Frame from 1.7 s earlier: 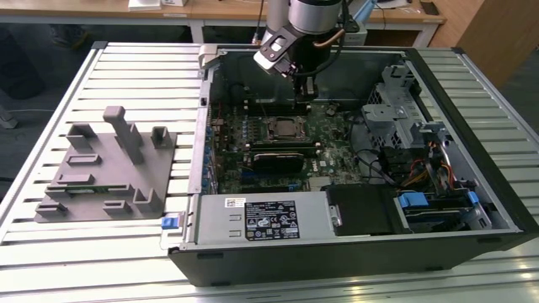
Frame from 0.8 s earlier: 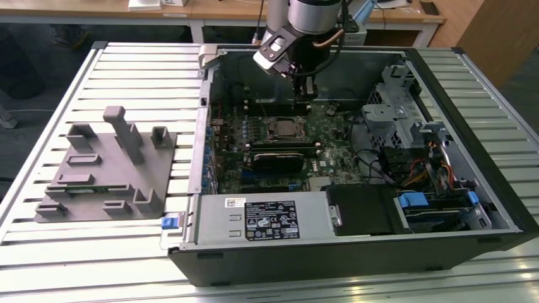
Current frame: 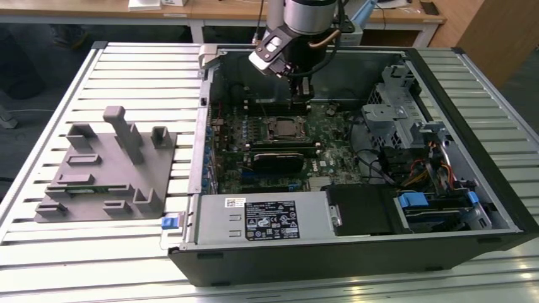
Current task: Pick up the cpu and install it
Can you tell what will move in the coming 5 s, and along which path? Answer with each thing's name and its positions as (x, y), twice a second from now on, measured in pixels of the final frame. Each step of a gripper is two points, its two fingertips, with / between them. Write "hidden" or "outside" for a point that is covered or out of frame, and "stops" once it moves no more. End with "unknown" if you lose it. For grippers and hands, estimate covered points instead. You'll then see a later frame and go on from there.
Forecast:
gripper: (295, 113)/(295, 112) (294, 115)/(294, 114) (290, 115)/(290, 114) (288, 116)/(288, 116) (286, 118)/(286, 118) (284, 119)/(284, 119) (282, 119)/(282, 119) (280, 121)/(280, 120) (280, 123)/(280, 123) stops

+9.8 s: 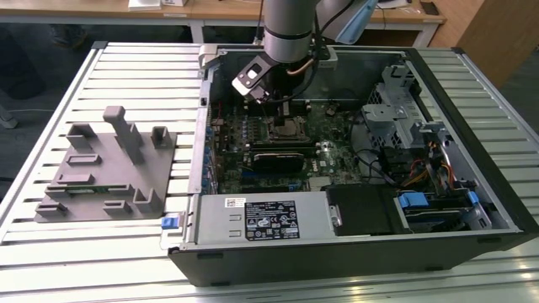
gripper: (279, 128)/(279, 128) (281, 128)/(281, 128) (284, 128)/(284, 127) (285, 128)/(284, 127) (285, 127)/(285, 127) (285, 126)/(285, 126) (285, 124)/(285, 124) (285, 122)/(285, 122) (286, 120)/(286, 119) stops

